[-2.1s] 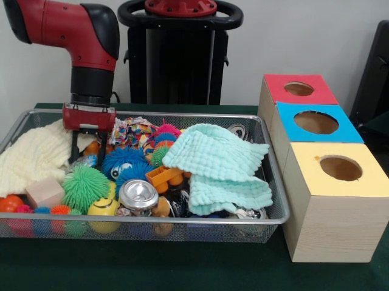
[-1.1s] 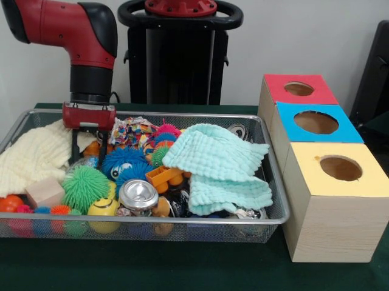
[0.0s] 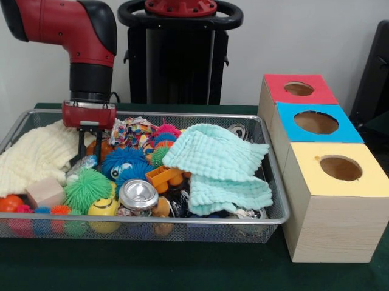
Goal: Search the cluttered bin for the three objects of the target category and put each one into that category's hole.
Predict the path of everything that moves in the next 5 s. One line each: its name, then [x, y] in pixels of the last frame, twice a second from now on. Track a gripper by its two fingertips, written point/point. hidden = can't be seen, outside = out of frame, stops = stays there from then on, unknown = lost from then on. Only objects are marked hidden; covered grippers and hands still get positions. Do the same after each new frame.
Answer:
crushed clear plastic bottle with blue label: [81, 167] [81, 166] [72, 158] [72, 146] [79, 145] [99, 144] [121, 138] [141, 126] [155, 114] [162, 105] [177, 94]
gripper: [91, 160]/[85, 160] [90, 160]/[85, 160] [81, 149]/[76, 149] [80, 135]/[75, 135] [85, 134]/[79, 134] [103, 133]/[97, 133] [128, 127]/[122, 127] [148, 112]/[143, 112] [162, 99]/[156, 98] [168, 91]/[162, 90] [182, 78]/[176, 77]

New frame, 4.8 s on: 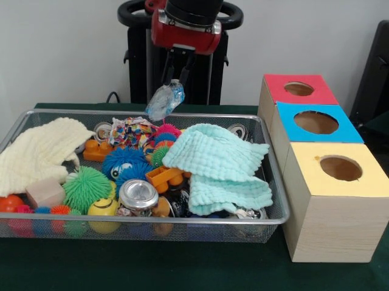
crushed clear plastic bottle with blue label: [165, 100] [196, 84] [238, 79] [269, 80] [293, 81] [293, 83] [286, 89] [287, 104] [288, 105] [293, 105] [302, 106]
gripper: [174, 85]/[168, 84] [204, 68]/[197, 68] [244, 62]/[237, 62] [278, 65]/[271, 64] [301, 66]/[295, 65] [302, 68]/[296, 67] [293, 74]/[288, 73] [294, 90]/[289, 89] [297, 94]/[291, 92] [299, 92]/[294, 91] [310, 93]/[304, 91]

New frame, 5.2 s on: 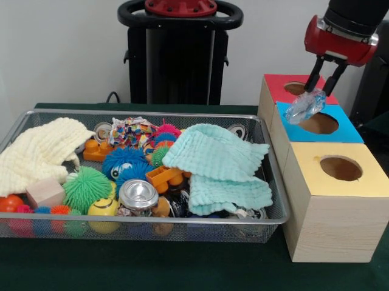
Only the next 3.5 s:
crushed clear plastic bottle with blue label: [306, 107] [313, 108] [319, 105] [313, 95] [300, 89] [293, 87] stops
gripper: [314, 94]/[309, 92] [321, 94]/[315, 93] [330, 91]/[324, 90] [321, 81]/[315, 79] [308, 77]/[302, 75] [303, 75]/[297, 73] [305, 74]/[299, 72] [305, 80]/[299, 78]

